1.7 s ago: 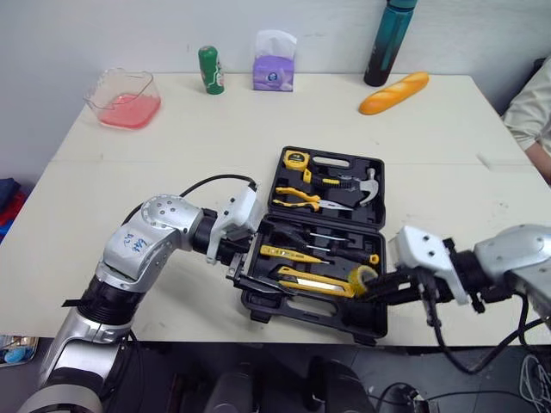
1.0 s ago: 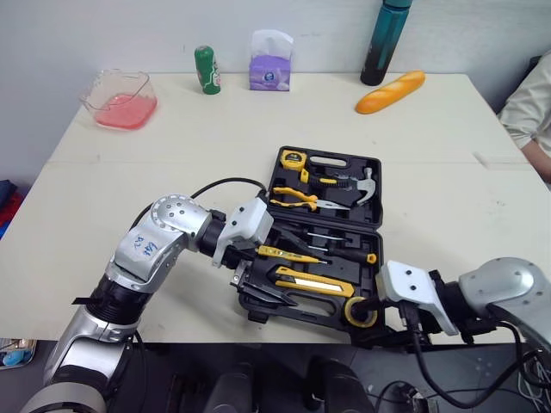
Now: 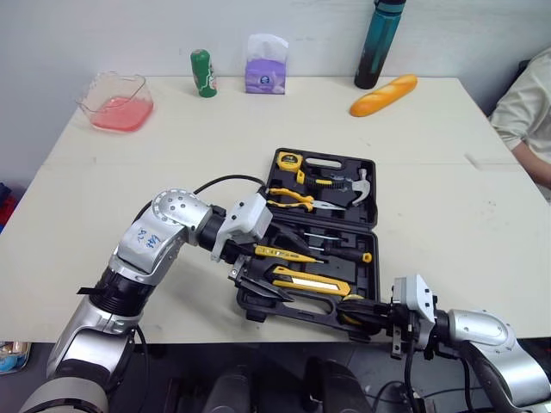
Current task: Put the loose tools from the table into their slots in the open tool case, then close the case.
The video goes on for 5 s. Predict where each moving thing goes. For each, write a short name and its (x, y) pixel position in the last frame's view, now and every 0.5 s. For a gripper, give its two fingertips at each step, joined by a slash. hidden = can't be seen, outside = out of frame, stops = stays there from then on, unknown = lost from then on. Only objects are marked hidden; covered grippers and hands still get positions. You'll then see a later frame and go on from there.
yellow tape roll: (355, 311) (357, 311) (358, 311) (360, 311) (363, 314) (379, 329) (379, 329) (379, 329) (380, 327) (382, 316) (357, 274)
black plastic tool case: (318, 245) (318, 245) (318, 245) (318, 245) (317, 247) (324, 261) (324, 261) (324, 261) (325, 259) (327, 249) (317, 192)
left gripper: (312, 253)/(294, 300) (294, 237)/(283, 275) (277, 222)/(272, 250) (254, 211)/(255, 221) (264, 215)/(262, 222) (263, 234)/(262, 243) (239, 218)/(249, 233) (266, 213)/(264, 220) (273, 211)/(268, 216) (274, 204)/(269, 209) (264, 161)/(262, 169)
right gripper: (337, 305)/(338, 320) (362, 279)/(363, 291) (388, 254)/(387, 261) (405, 233)/(403, 237) (375, 229)/(375, 233) (376, 236)/(377, 240) (394, 230)/(390, 239) (368, 213)/(369, 219) (368, 211)/(370, 216) (367, 205)/(370, 210) (372, 166)/(371, 173)

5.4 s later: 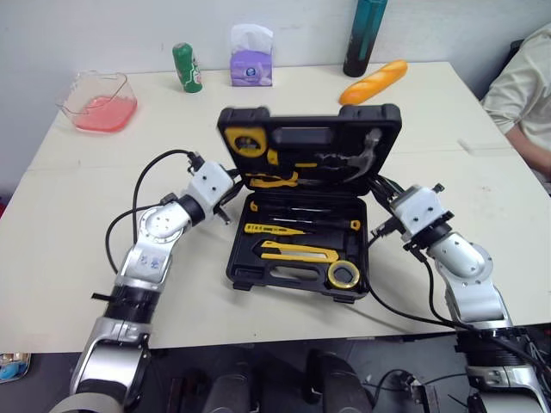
black plastic tool case: (306, 201) (307, 246) (307, 246) (309, 246) (313, 259) (317, 274) stops
left gripper: (243, 170)/(246, 179) (179, 243)/(193, 275) (199, 205)/(208, 217) (252, 186)/(254, 191) (259, 222)/(259, 226) (255, 271)/(253, 275) (315, 211)/(313, 216) (362, 229)/(360, 235) (363, 231)/(360, 237) stops
right gripper: (369, 173)/(364, 179) (412, 264)/(405, 293) (400, 313)/(400, 320) (382, 305)/(382, 311) (379, 283)/(378, 289) (380, 258)/(379, 263) (398, 254)/(396, 258) (389, 248)/(388, 252) (396, 251)/(394, 256) (402, 254)/(400, 259) (383, 247)/(382, 251)

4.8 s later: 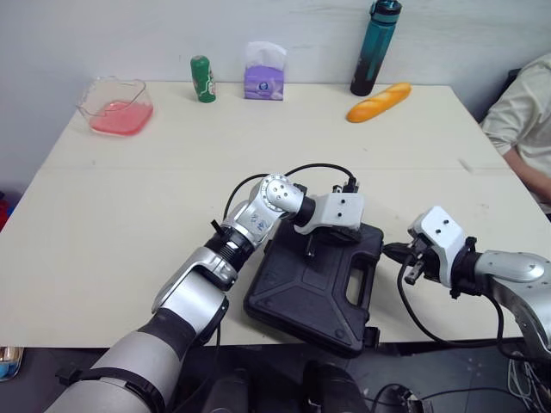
left gripper: (362, 234)/(359, 240) (360, 234)/(357, 240) (334, 316)/(330, 322) (323, 293)/(320, 299) (313, 270)/(309, 276) (309, 264)/(306, 269) (334, 316)/(330, 321) (347, 323)/(342, 329) (329, 290)/(325, 299) (251, 213)/(252, 239) (198, 211)/(201, 249)
right gripper: (383, 246)/(382, 250) (382, 248)/(381, 252) (394, 326)/(393, 333) (405, 313)/(401, 324) (415, 299)/(409, 316) (417, 296)/(410, 314) (386, 329)/(386, 336) (367, 330)/(367, 337) (390, 314)/(388, 324) (460, 263)/(451, 292) (489, 238)/(474, 281)

